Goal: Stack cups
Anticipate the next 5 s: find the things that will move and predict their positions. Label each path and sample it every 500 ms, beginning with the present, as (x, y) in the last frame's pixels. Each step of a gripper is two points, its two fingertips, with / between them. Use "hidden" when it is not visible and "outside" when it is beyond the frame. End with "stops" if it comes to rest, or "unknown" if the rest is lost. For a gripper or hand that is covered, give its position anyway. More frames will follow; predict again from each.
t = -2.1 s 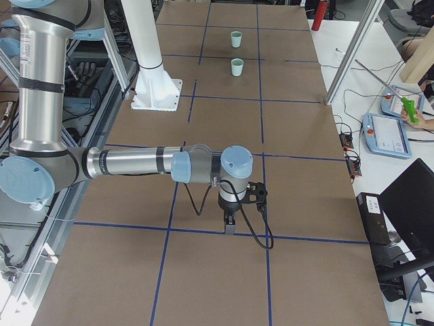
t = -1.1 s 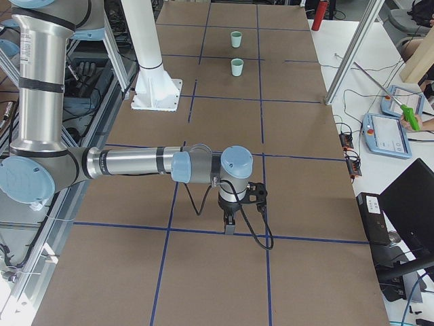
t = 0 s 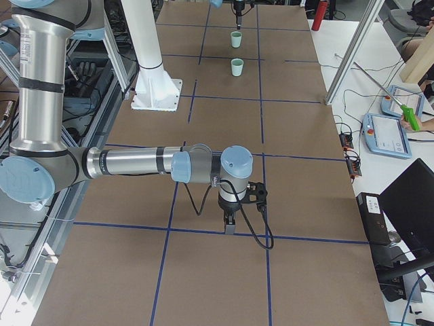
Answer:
mint green cup: (236, 39) (236, 39) (236, 40) (236, 36) (239, 24) (240, 34) (240, 43) (239, 49) (238, 56) (237, 63) (237, 64)
right gripper: (239, 30)/(239, 27) (237, 34)/(237, 31) (235, 37)/(235, 34) (236, 33)/(236, 31) (239, 20)/(239, 18) (239, 30)/(239, 28) (239, 39)/(239, 37) (239, 45)/(239, 43) (239, 51)/(239, 49) (239, 55)/(239, 51) (245, 41)/(245, 38)

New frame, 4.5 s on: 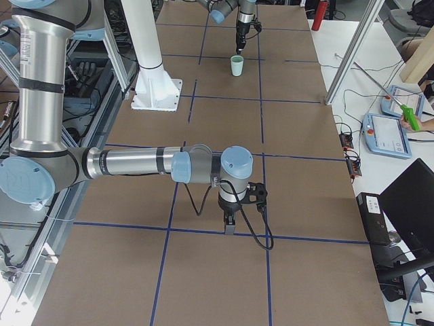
right gripper: (239, 55)/(239, 52) (246, 40)/(246, 37) (252, 25)/(252, 23) (257, 16)/(257, 13) outside outside outside outside outside outside outside

